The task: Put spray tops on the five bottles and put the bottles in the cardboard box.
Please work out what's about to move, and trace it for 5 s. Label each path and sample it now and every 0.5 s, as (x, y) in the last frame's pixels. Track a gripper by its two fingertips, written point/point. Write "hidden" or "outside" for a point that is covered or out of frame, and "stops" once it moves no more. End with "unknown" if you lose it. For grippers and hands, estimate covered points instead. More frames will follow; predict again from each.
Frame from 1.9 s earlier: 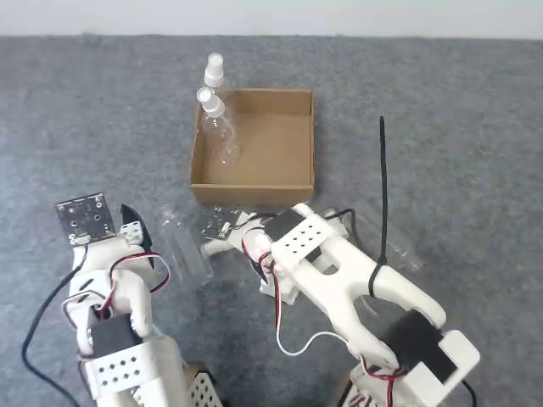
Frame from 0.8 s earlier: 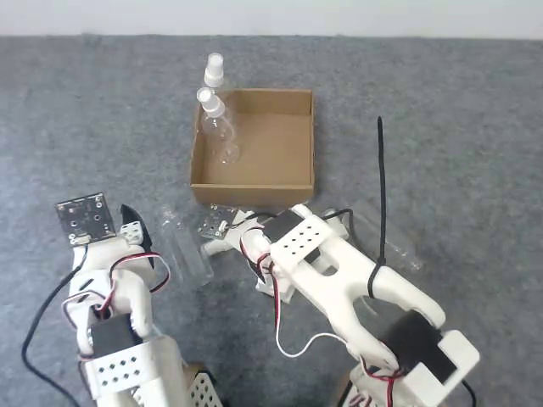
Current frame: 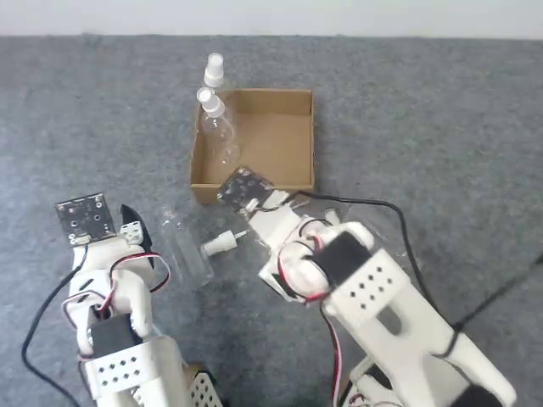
white spray top with tube: (148, 319) (148, 319) (148, 319) (148, 319) (148, 319) (148, 319) (148, 319) (148, 319) (148, 319) (137, 318) (135, 314)
left gripper: (95, 215)/(122, 204) (95, 215)/(122, 204) (90, 220)/(117, 211) (81, 239)/(113, 227) (75, 257)/(111, 243) (84, 271)/(120, 255) (93, 285)/(129, 268) (100, 296)/(136, 278) (103, 296)/(137, 280) (119, 286)/(139, 281) (120, 280)/(139, 275)
right gripper: (273, 264)/(309, 239) (277, 250)/(317, 228) (281, 238)/(322, 219) stops

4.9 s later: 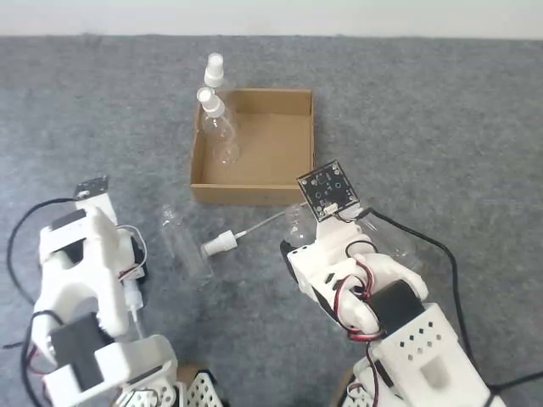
clear plastic bottle: (307, 237) (307, 237) (307, 237) (307, 237) (311, 238) (307, 236) (290, 239) (269, 243) (263, 251) stops
white spray top with tube: (137, 317) (130, 302) (117, 288) (126, 273) (142, 232) (150, 190) (161, 169) (165, 166) (186, 166) (202, 172) (226, 195)
left gripper: (121, 283)/(141, 279) (114, 267)/(133, 261) (96, 249)/(116, 242) (95, 227)/(117, 219) (99, 179)/(121, 172) (105, 134)/(130, 128) (117, 115)/(144, 109) (119, 113)/(145, 106) (140, 109)/(166, 104) (168, 118)/(193, 114) (206, 145)/(229, 145)
right gripper: (282, 241)/(322, 220) (282, 241)/(322, 220) (282, 241)/(322, 220) (282, 239)/(323, 220) (285, 238)/(326, 219) (280, 235)/(319, 214) (263, 240)/(298, 214) (238, 245)/(273, 215) (232, 253)/(264, 220) stops

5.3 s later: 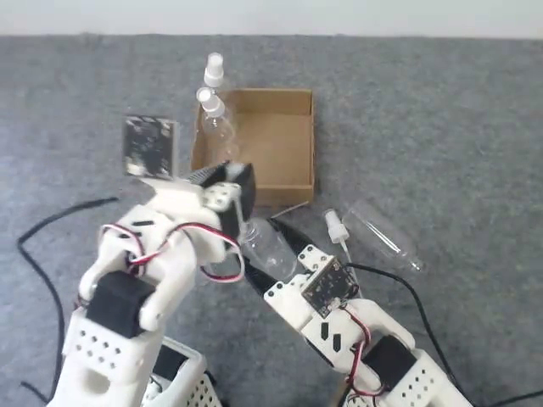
clear plastic bottle: (268, 249) (271, 249) (273, 248) (276, 248) (275, 247) (275, 246) (274, 245) (272, 244) (266, 245) (258, 246) (255, 245)
white spray top with tube: (241, 209) (247, 210) (254, 211) (260, 212) (260, 214) (260, 216) (260, 217) (259, 218) (257, 222) (257, 233) (260, 240)
left gripper: (229, 161)/(251, 164) (236, 166)/(258, 170) (243, 171)/(264, 176) (249, 176)/(271, 181) (242, 185)/(274, 194) (235, 194)/(278, 207) (222, 199)/(274, 213) (185, 188)/(238, 192) (175, 184)/(228, 183) (200, 190)/(248, 194) (180, 192)/(223, 190)

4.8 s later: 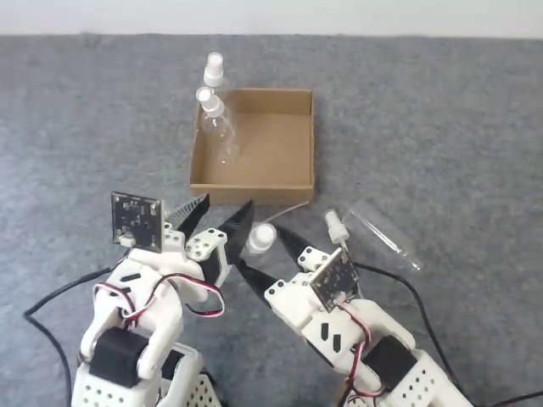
clear plastic bottle: (256, 245) (254, 245) (247, 227) (237, 203) (225, 178) (215, 157) (212, 155) (214, 157) (217, 161) stops
white spray top with tube: (260, 240) (259, 240) (255, 223) (241, 196) (225, 167) (211, 143) (207, 140) (209, 142) (212, 146) stops
left gripper: (208, 193)/(253, 200) (138, 191)/(178, 176) (106, 186)/(143, 162) (99, 185)/(135, 159) stops
right gripper: (233, 256)/(271, 224) (233, 254)/(267, 224) (226, 238)/(262, 205) (214, 211)/(251, 181) (201, 182)/(239, 156) (189, 158)/(228, 136) (187, 156)/(223, 134) (189, 157)/(224, 136) (194, 163)/(231, 142) (198, 166)/(234, 146) (200, 169)/(238, 149)

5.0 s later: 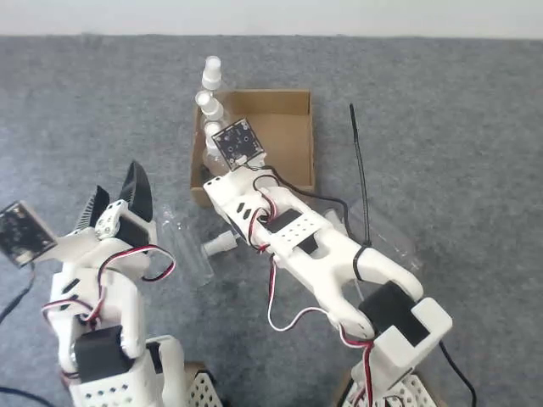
left gripper: (98, 185)/(134, 159) (98, 185)/(134, 159) (98, 185)/(134, 159) (98, 185)/(134, 159) (92, 186)/(127, 160) (61, 191)/(93, 160) (43, 195)/(73, 161) (30, 200)/(57, 164) stops
right gripper: (200, 169)/(238, 149) (202, 176)/(246, 152) (204, 178)/(249, 153) (216, 188)/(261, 163) (221, 208)/(266, 181) (187, 244)/(227, 211) (179, 256)/(216, 222) (178, 264)/(214, 227) (185, 263)/(214, 234) (197, 262)/(226, 234) (236, 269)/(266, 242)

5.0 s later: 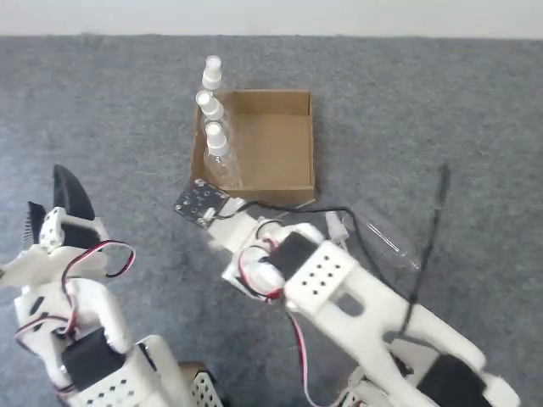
left gripper: (28, 201)/(55, 165) (28, 201)/(55, 165) (28, 201)/(55, 165) (28, 201)/(55, 165) (27, 201)/(54, 165) (27, 201)/(55, 165) (28, 201)/(55, 165) (28, 201)/(55, 165) (28, 201)/(55, 165) (57, 194)/(86, 167) (105, 182)/(139, 170)
right gripper: (236, 269)/(266, 242) (277, 273)/(311, 249) (296, 296)/(329, 271) (298, 295)/(331, 271) (300, 295)/(333, 270) (301, 296)/(335, 271) (303, 298)/(336, 274) (305, 301)/(338, 276) (308, 301)/(342, 277) (308, 296)/(343, 272) (306, 289)/(342, 264)

